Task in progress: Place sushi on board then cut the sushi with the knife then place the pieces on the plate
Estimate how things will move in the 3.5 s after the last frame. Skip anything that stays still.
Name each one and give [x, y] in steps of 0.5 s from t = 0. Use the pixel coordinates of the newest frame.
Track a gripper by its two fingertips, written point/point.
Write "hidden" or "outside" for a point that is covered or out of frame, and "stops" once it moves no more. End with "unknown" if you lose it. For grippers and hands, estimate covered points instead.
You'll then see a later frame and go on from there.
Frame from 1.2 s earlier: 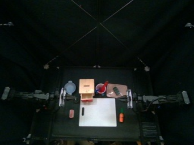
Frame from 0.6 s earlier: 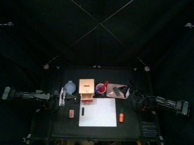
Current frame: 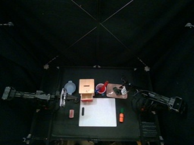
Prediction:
dark green sushi roll: [116, 91] [116, 91] [116, 91] [116, 91] [116, 91] [115, 94] [112, 99] [109, 103]
right gripper: [118, 88]/[115, 92] [117, 89]/[114, 93] [117, 90]/[114, 94] [117, 90]/[114, 94] [117, 91]/[114, 93] [116, 93]/[114, 96] [113, 98]/[111, 100] [109, 102]/[109, 105]

